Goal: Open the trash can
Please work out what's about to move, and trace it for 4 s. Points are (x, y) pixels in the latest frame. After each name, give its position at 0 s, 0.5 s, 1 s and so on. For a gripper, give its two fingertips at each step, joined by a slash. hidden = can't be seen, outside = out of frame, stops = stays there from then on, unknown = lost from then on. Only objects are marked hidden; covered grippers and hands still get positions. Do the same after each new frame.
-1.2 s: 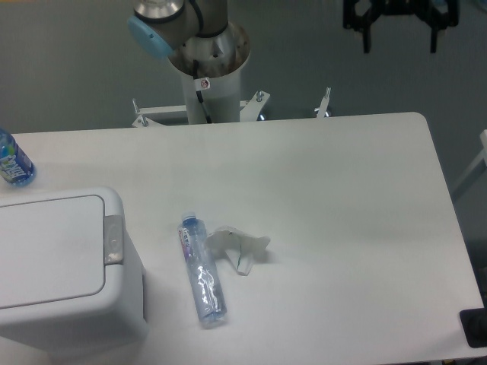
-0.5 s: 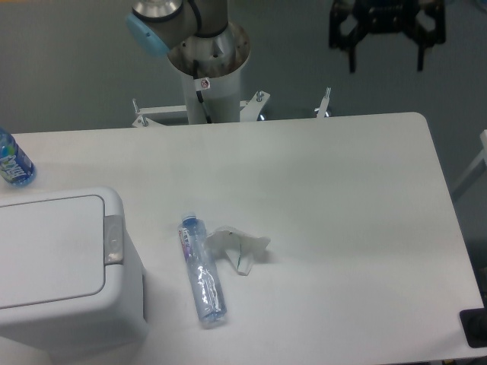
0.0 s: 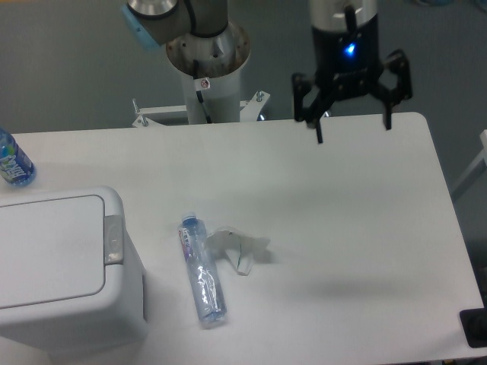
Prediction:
gripper: (387, 128)/(324, 141) (333, 170)/(275, 184) (274, 204)/(215, 217) (228, 217)/(167, 225) (200, 231)/(139, 236) (188, 235)/(126, 239) (182, 239)/(121, 242) stops

